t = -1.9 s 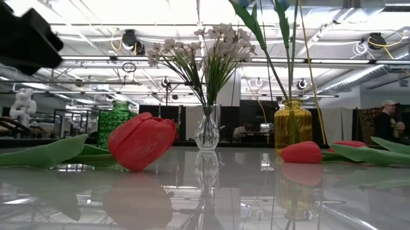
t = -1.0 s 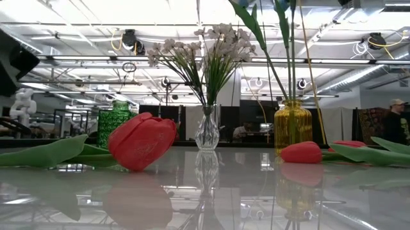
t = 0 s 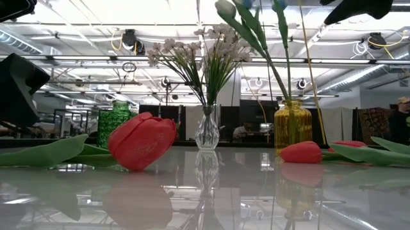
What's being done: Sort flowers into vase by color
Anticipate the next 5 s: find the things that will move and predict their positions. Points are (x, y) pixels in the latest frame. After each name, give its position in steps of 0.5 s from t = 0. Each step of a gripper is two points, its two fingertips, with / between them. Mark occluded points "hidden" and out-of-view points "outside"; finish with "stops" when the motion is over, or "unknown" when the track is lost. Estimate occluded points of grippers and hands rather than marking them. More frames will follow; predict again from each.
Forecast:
red tulip: (90, 151) (90, 151) (90, 153) (90, 154) (56, 89) (23, 25) hidden (132, 26) (149, 37) (155, 46) (153, 58)
robot's left gripper: (34, 121)/outside (46, 151)/outside (46, 165)/outside (53, 173)/outside (50, 180)/(41, 182) outside outside outside (167, 6)/(167, 5) (174, 20)/(175, 19) (174, 36)/(178, 30)
robot's right gripper: (321, 7)/(324, 24) outside outside outside outside outside outside outside outside outside outside

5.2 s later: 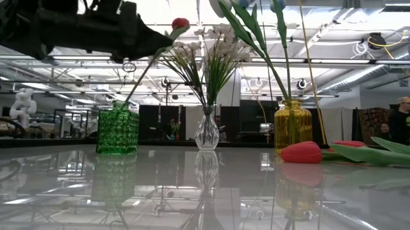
red tulip: (349, 155) (349, 155) (349, 155) (349, 155) (349, 155) (338, 126) (322, 64) hidden hidden hidden hidden
robot's left gripper: (166, 47)/(172, 41) (137, 41)/(141, 32) (109, 34)/(102, 19) (75, 12)/outside (57, 15)/outside (55, 23)/outside outside outside outside outside outside
robot's right gripper: outside outside outside outside outside outside (307, 22)/(307, 22) outside outside outside outside

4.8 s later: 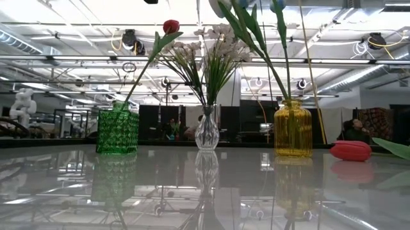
red tulip: hidden (172, 8) (125, 21) (110, 30) (106, 37) (104, 42) (102, 46) (101, 49) (102, 49) (105, 54) (112, 62)
robot's left gripper: outside outside outside (104, 7)/(104, 7) (108, 22)/(108, 21) (113, 40)/(113, 34) (109, 61)/(106, 45) (87, 89)/(81, 73) (100, 61)/(99, 48) (104, 50)/(104, 49) (113, 52)/(113, 52)
robot's right gripper: outside outside outside outside outside outside outside (389, 40)/(374, 54) outside outside outside

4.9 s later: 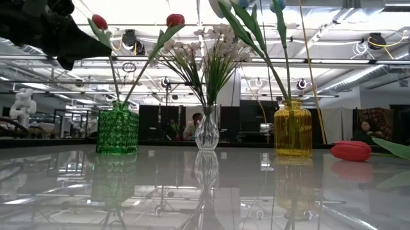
robot's left gripper: (111, 51)/(111, 50) (108, 60)/(108, 59) (115, 66)/(118, 59) (121, 53)/(121, 51) (121, 53)/(121, 43) (110, 59)/(106, 45) (87, 72)/(75, 53) (68, 66)/(47, 37) (50, 80)/(23, 50) (45, 72)/(5, 37) (52, 53)/(8, 14)

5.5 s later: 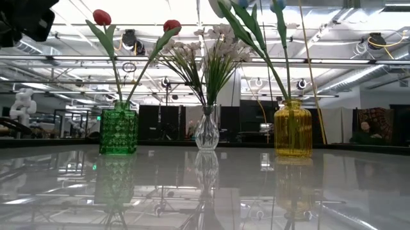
red tulip: hidden hidden (119, 22) (122, 35) (122, 40) (119, 45) (119, 47) (95, 57) (101, 61) stops
robot's left gripper: outside (62, 6)/outside (61, 25)/outside (60, 35)/outside (60, 35)/outside (60, 35)/outside (59, 35)/outside (60, 35)/outside (70, 58)/(45, 36) (93, 52)/(92, 46) (103, 62)/(105, 58)
robot's right gripper: outside outside outside outside outside (120, 2)/(120, 2) (120, 10)/(126, 14) (127, 7)/(145, 17) outside outside outside

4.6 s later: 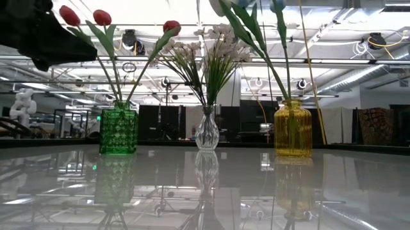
red tulip: (150, 62) (150, 62) (143, 64) (137, 65) stops
red tulip: (113, 59) (113, 59) (104, 55) (98, 54) stops
red tulip: (100, 62) (101, 62) (96, 53) (96, 52) (93, 54) (93, 54) (93, 54) (94, 54) stops
robot's left gripper: (96, 55)/(96, 49) (105, 62)/(107, 58) (97, 54)/(96, 46) (90, 53)/(85, 47) (66, 74)/(59, 68) (77, 63)/(76, 62) (90, 72)/(90, 71) (102, 65)/(102, 65) (112, 64)/(112, 64) (113, 64)/(113, 64) (104, 55)/(104, 55)
robot's right gripper: outside outside outside outside outside outside (327, 22)/(327, 22) (336, 61)/(336, 61) (320, 62)/(320, 62) (314, 59)/(314, 59) (321, 55)/(321, 55)

